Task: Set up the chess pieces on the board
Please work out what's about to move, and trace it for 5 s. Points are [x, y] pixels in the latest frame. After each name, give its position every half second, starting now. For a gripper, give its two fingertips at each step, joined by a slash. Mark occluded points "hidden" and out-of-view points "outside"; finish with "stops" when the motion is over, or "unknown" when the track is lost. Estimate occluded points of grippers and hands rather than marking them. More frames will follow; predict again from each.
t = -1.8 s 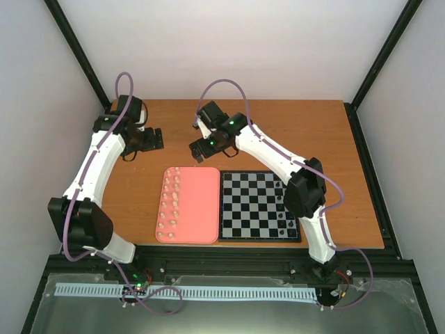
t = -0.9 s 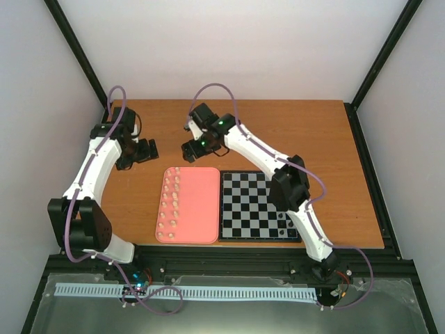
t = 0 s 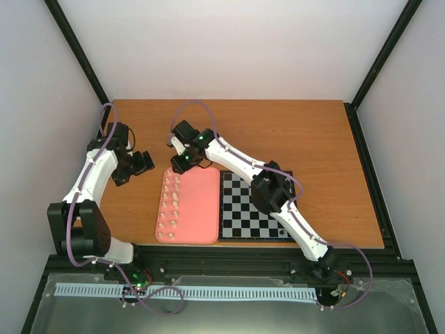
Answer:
robot's right gripper: [174, 171]/[183, 166] [173, 169]/[181, 164] [173, 169]/[181, 164] [173, 170]/[180, 166] [176, 169]/[178, 168] [175, 158]/[177, 157] [222, 158]/[225, 158] [228, 166]/[231, 165] [225, 168]/[228, 167] [226, 171]/[228, 171] [226, 173]/[228, 172]

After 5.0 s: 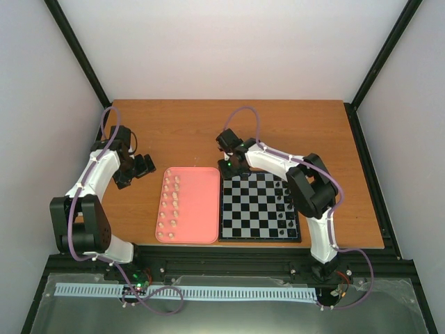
robot's left gripper: [130, 183]/[153, 171] [130, 184]/[153, 171] [130, 184]/[153, 171] [131, 184]/[153, 171] [131, 184]/[153, 171] [130, 180]/[152, 167] [155, 172]/[169, 167] [166, 171]/[175, 169] [166, 170]/[173, 168] [167, 173]/[173, 171] [169, 175]/[172, 174]
robot's right gripper: [226, 173]/[228, 172] [224, 173]/[228, 172] [225, 175]/[228, 174] [226, 175]/[229, 174] [223, 178]/[233, 175] [222, 167]/[239, 162] [258, 147]/[275, 145] [270, 143]/[286, 142] stops

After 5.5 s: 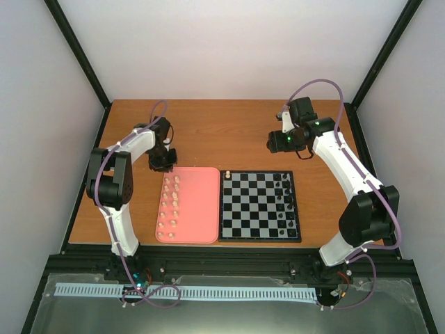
white chess pawn: [169, 173] hidden hidden hidden hidden hidden hidden hidden hidden hidden [237, 174]
robot's left gripper: [170, 171]/[172, 171] [205, 156]/[207, 156] [234, 166]/[236, 166] [237, 170]/[239, 171] [236, 174]/[238, 175] [235, 176]/[237, 177] [235, 176]/[237, 177] [234, 177]/[238, 178] [233, 176]/[240, 179] [234, 177]/[241, 179] [234, 170]/[246, 174]

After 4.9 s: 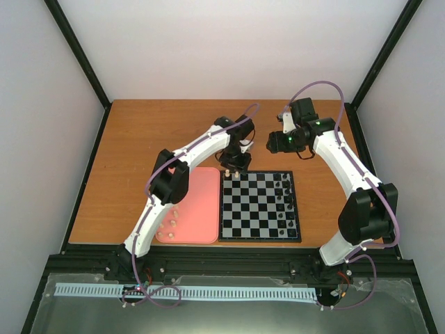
white chess pawn: hidden hidden [167, 181] [167, 181] [167, 181] [167, 181] [167, 181] [180, 173] [201, 160] [225, 168] [232, 185]
robot's left gripper: [234, 171]/[246, 175] [235, 165]/[249, 169] [190, 154]/[208, 156] [159, 176]/[173, 174] [161, 176]/[170, 173] [164, 177]/[171, 176] [164, 179]/[169, 177] [165, 180]/[168, 180] [175, 154]/[178, 153] [233, 173]/[236, 174] [233, 182]/[235, 183]

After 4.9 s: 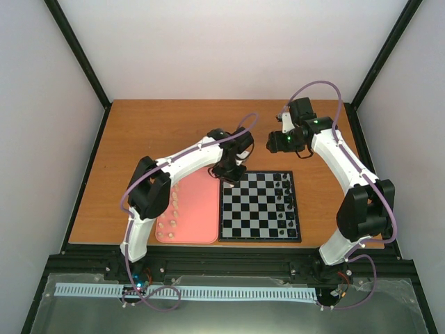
robot's left gripper: [232, 183]/[234, 184] [237, 181]/[239, 182] [238, 181]/[240, 181] [237, 181]/[239, 182] [237, 181]/[239, 182] [233, 181]/[239, 184] [233, 176]/[241, 180] [188, 166]/[203, 167] [169, 177]/[184, 176] [171, 180]/[182, 179] [174, 177]/[183, 176]

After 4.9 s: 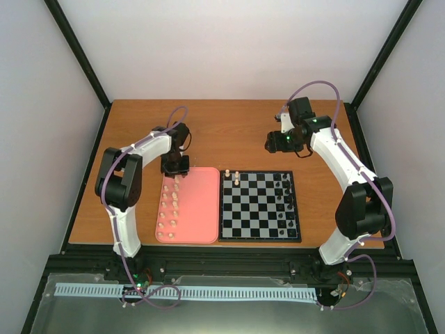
white chess knight: [177, 180] [177, 180] [177, 180] [177, 176] [197, 170] [219, 179] [224, 181] stops
robot's left gripper: [174, 177]/[183, 176] [174, 181]/[180, 180] [173, 182]/[179, 181] [175, 178]/[178, 178] [202, 174]/[205, 174] [218, 180]/[222, 181] [223, 180]/[226, 180] [225, 183]/[229, 183] stops

